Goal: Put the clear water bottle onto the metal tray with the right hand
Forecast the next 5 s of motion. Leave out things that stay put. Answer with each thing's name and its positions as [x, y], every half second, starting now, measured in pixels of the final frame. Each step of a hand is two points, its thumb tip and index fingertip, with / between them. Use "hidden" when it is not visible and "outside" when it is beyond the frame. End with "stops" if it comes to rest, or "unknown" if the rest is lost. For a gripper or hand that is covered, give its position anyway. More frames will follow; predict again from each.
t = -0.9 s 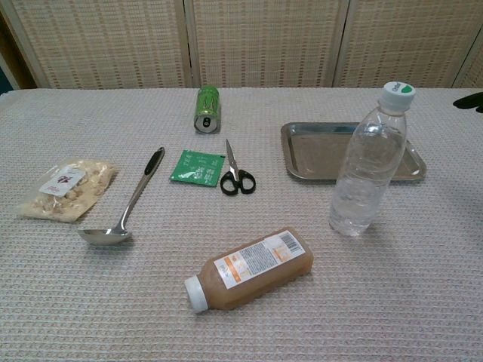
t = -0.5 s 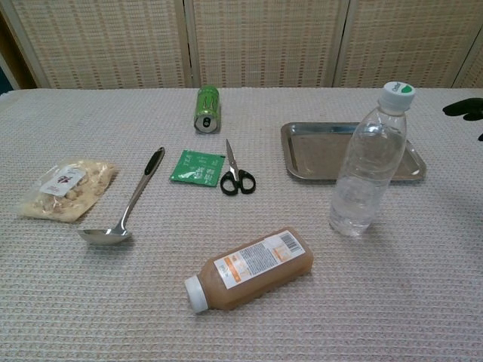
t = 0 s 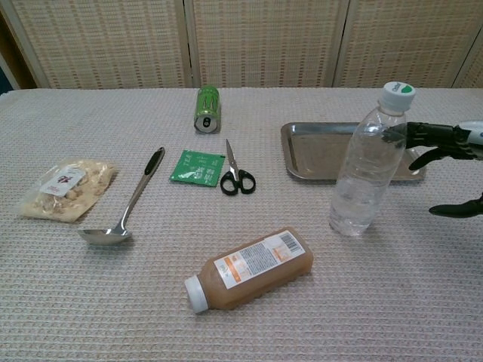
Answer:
clear water bottle: [370, 165] [356, 161] [371, 132] [388, 100] [390, 85] [405, 78] [408, 97] [397, 90] [368, 82] [375, 87] [390, 99]
right robot hand: [429, 210]/[383, 136] [349, 188]/[322, 144] [361, 161]/[343, 123] [378, 132]/[370, 85] [380, 107]/[370, 68] [392, 102]/[386, 62] [402, 126]/[392, 71] [386, 110]/[371, 77] [357, 106]/[338, 62] [361, 114]/[345, 75] [376, 126]/[364, 89]

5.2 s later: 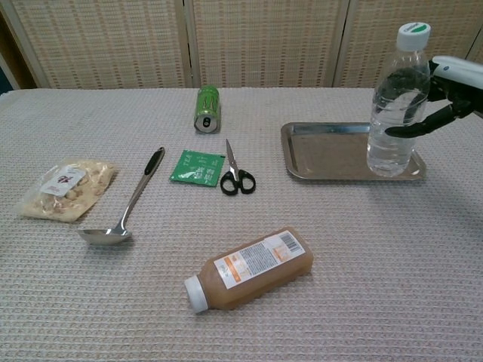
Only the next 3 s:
clear water bottle: [398, 106] [381, 87] [370, 84] [365, 92] [366, 102] [370, 105] [372, 105]
right robot hand: [385, 131]/[375, 94] [367, 112]/[359, 79] [356, 102]/[352, 74] [351, 107]/[349, 81] [353, 117]/[348, 87] [369, 120]/[359, 77] [387, 116]/[377, 63]

